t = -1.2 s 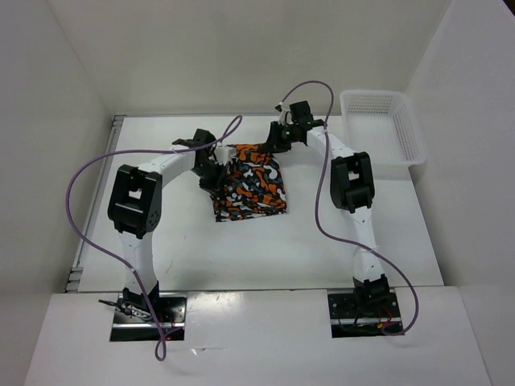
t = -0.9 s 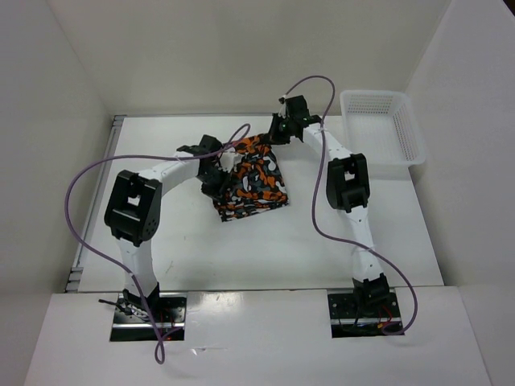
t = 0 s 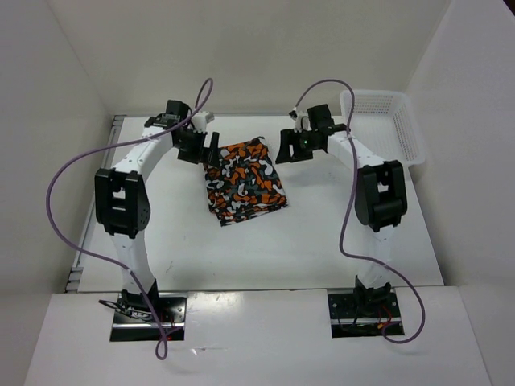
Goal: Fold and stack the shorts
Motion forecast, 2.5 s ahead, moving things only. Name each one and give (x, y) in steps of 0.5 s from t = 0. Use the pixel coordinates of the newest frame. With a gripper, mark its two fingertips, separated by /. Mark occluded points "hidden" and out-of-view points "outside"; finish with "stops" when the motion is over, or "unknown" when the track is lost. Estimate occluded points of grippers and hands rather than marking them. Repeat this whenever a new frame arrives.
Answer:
robot's left gripper: (201, 164)/(220, 167) (207, 173)/(224, 176) (210, 170)/(215, 171) (203, 159)/(222, 163) (140, 145)/(164, 144) (125, 173)/(151, 170)
robot's right gripper: (276, 162)/(289, 161) (281, 197)/(293, 194) (277, 202)/(278, 202) (269, 201)/(283, 194) (309, 137)/(333, 129) (340, 153)/(370, 148)

